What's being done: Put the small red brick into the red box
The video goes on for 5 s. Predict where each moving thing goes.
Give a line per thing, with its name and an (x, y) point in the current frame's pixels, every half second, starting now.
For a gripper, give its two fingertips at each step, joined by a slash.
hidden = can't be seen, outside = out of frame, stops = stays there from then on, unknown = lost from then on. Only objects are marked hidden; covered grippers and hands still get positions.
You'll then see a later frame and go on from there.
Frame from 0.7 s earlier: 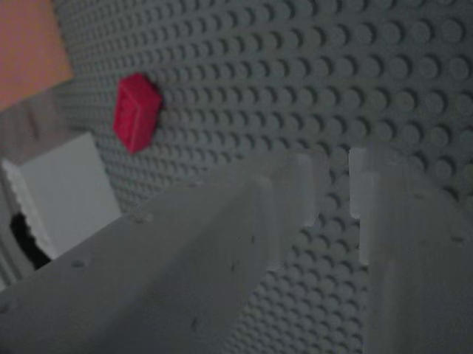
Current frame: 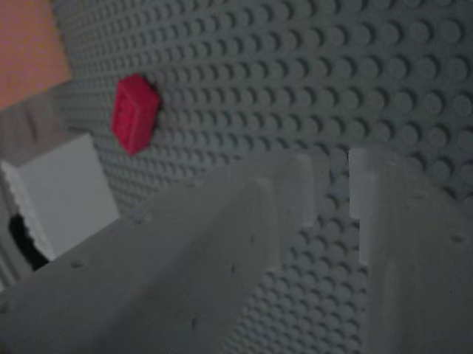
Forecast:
small red brick: (135, 114) (206, 150) (278, 187) (289, 193) (286, 190) (288, 189) (293, 188) (294, 188) (294, 188) (294, 188) hidden
gripper: (324, 165)/(355, 162) (298, 163)/(355, 162) (273, 160)/(355, 162) (247, 159)/(355, 162) (220, 159)/(355, 162) (223, 159)/(355, 162) (244, 159)/(355, 162) (248, 159)/(355, 162) (248, 159)/(355, 162) (248, 159)/(355, 162) (286, 162)/(355, 162)

